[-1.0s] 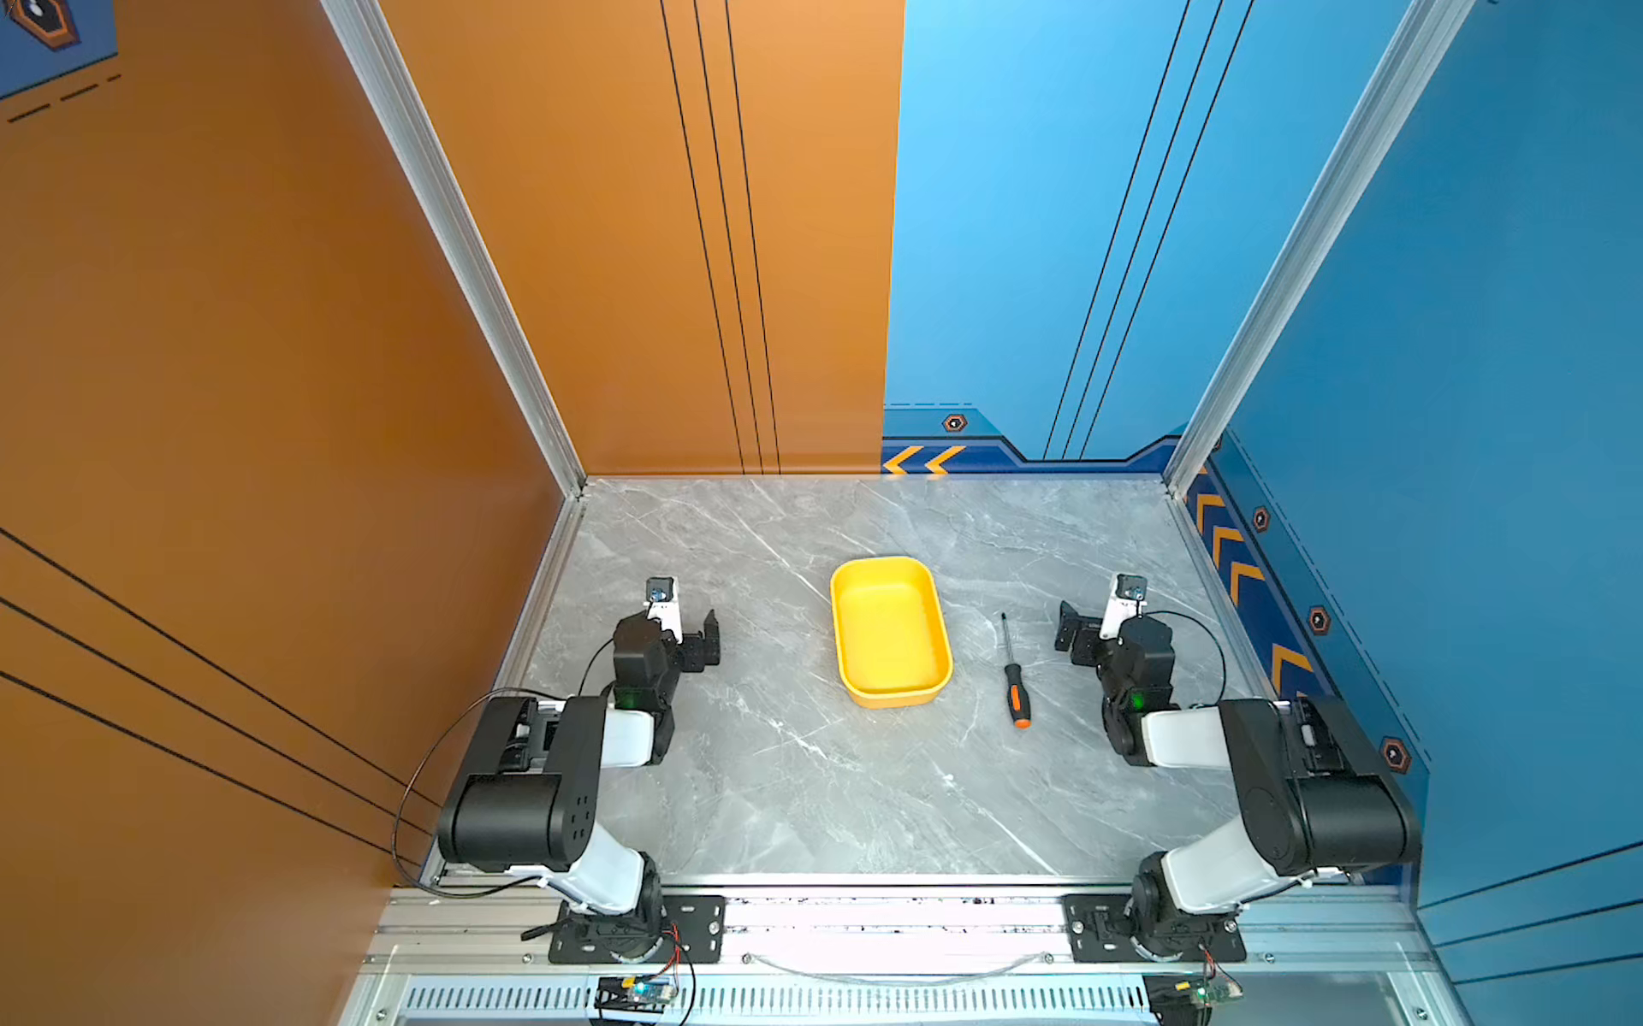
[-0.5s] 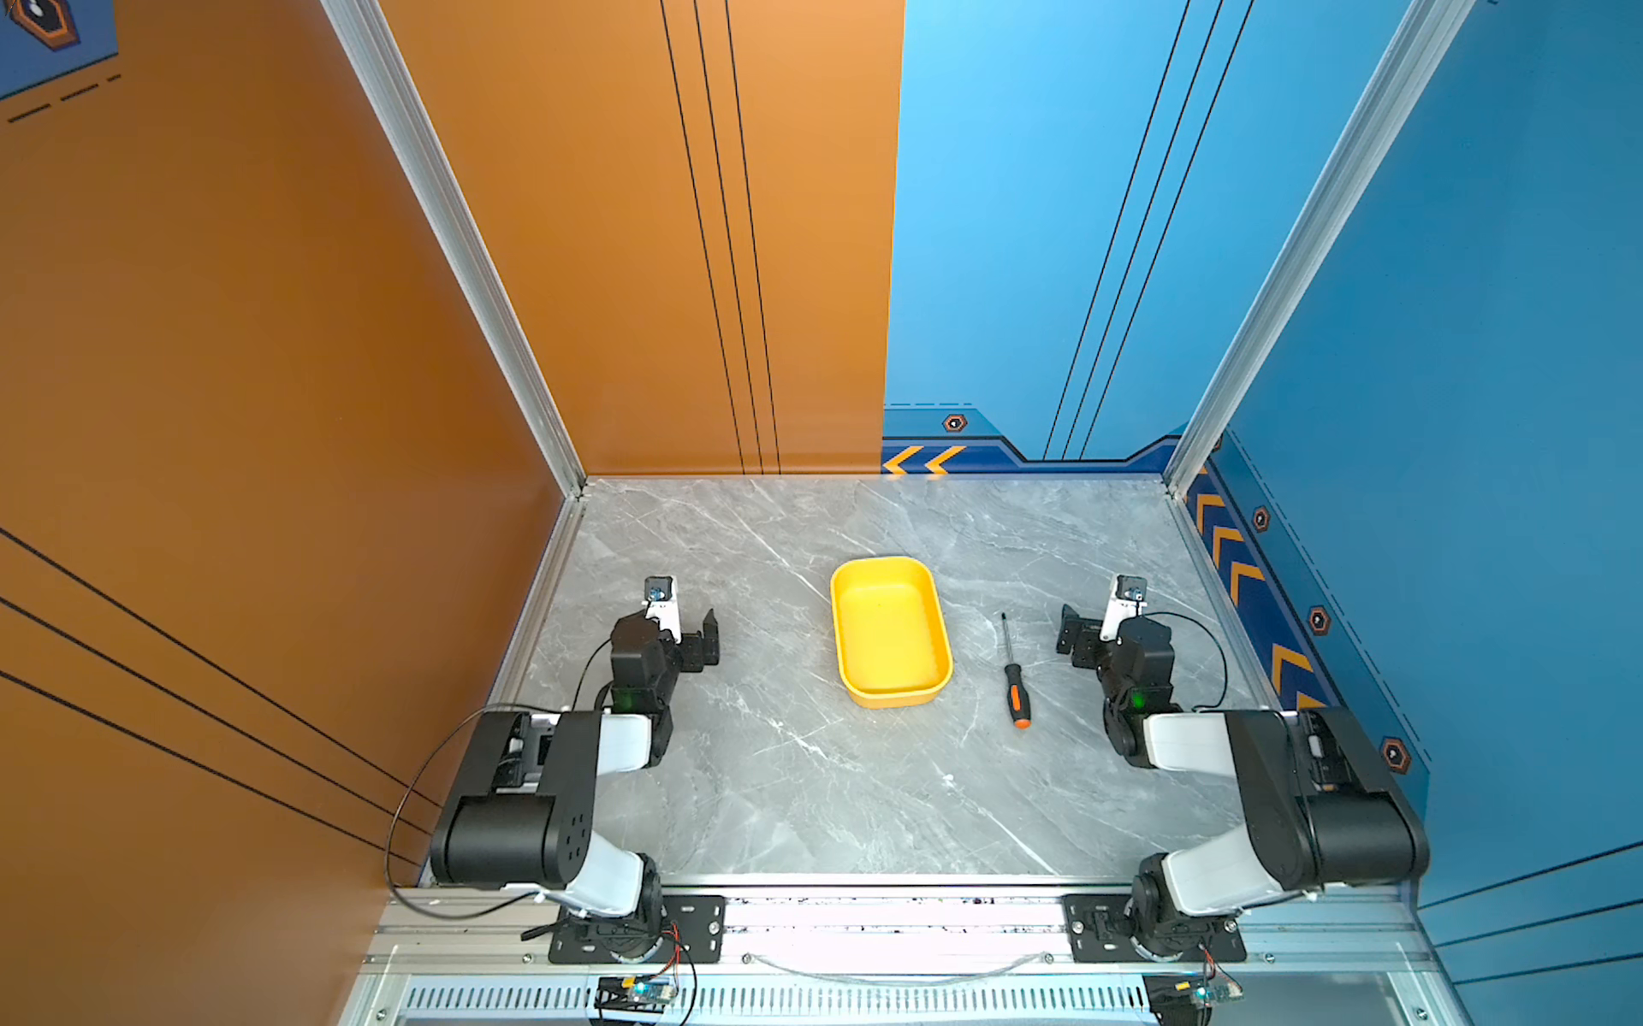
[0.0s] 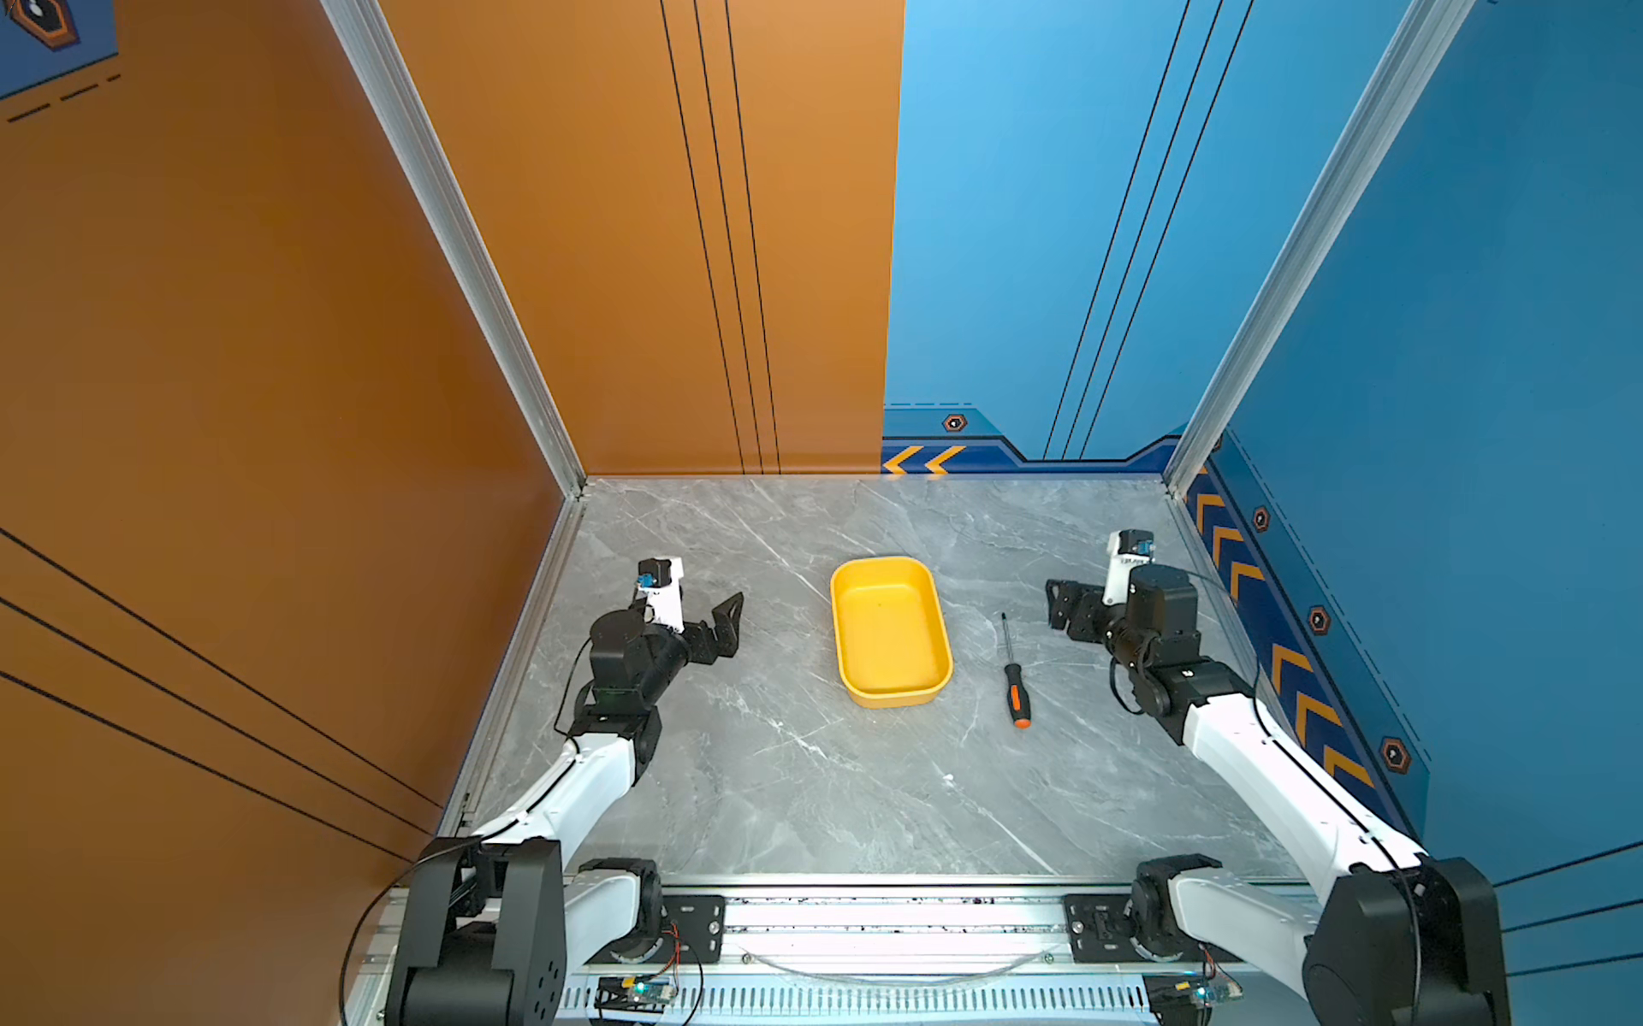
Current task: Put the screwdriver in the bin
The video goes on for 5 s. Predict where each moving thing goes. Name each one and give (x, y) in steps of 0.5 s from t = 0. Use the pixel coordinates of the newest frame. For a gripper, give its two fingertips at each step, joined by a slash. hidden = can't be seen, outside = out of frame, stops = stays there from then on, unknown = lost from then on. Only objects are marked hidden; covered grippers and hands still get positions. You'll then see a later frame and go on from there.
black and orange screwdriver: (1014, 677) (1014, 677) (1014, 677) (1014, 677) (1012, 677) (1010, 661) (976, 603) (912, 603) (890, 616) (888, 633) (890, 642)
left gripper: (742, 593)/(737, 616) (786, 621)/(778, 641) (798, 624)/(788, 644) (809, 626)/(796, 644) stops
right gripper: (1047, 582)/(1053, 603) (1001, 682)/(1019, 685) (997, 698)/(1020, 695) (1002, 698)/(1024, 695) (1006, 700)/(1024, 697) (1004, 685)/(1022, 683) (969, 632)/(986, 630) (904, 635)/(922, 635) (882, 647)/(900, 647) (880, 661)/(899, 661) (883, 668)/(901, 668)

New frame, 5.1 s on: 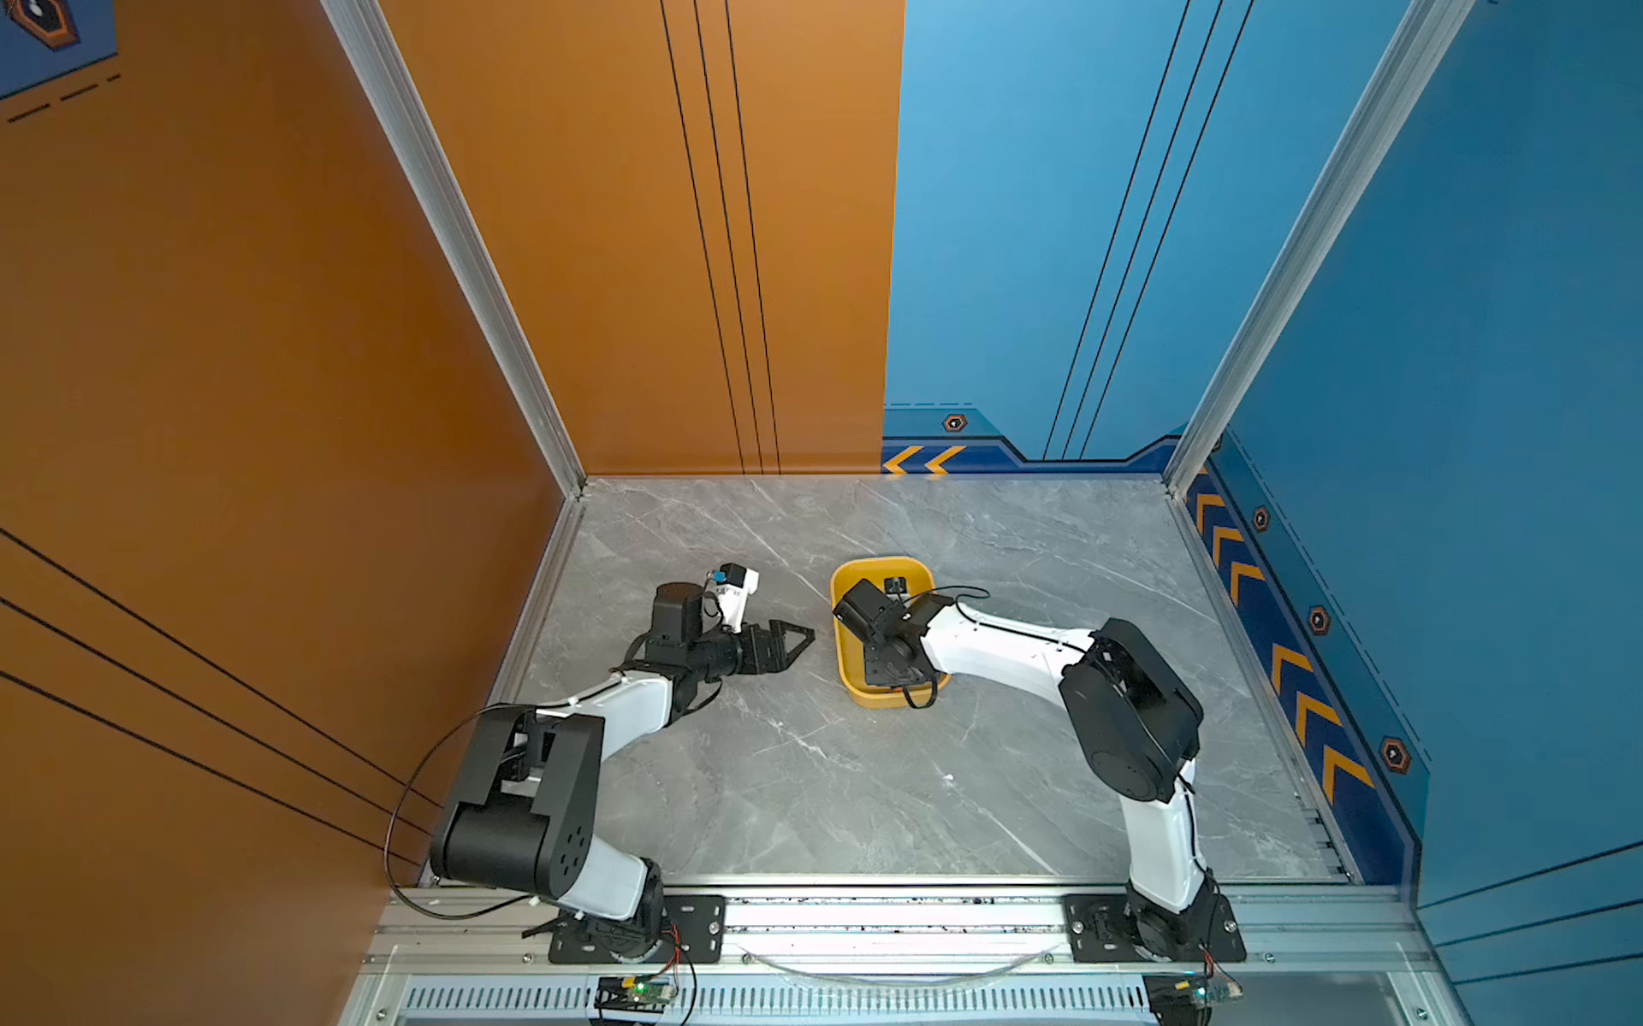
left gripper: (814, 631)/(804, 644) (814, 631)/(804, 644) (814, 631)/(804, 644) (814, 631)/(804, 644) (814, 631)/(804, 644) (811, 631)/(801, 644) (790, 627)/(782, 645) (743, 623)/(741, 641) (729, 620)/(727, 641) (729, 618)/(729, 639) (717, 612)/(715, 631)
right gripper: (883, 669)/(901, 669) (886, 669)/(904, 669) (886, 669)/(906, 669) (880, 669)/(909, 669) (885, 652)/(907, 655) (906, 677)/(924, 693) (991, 665)/(1004, 684) (1067, 647)/(1068, 671) (1084, 637)/(1079, 662) (1076, 613)/(1071, 639) (1072, 601)/(1066, 627)

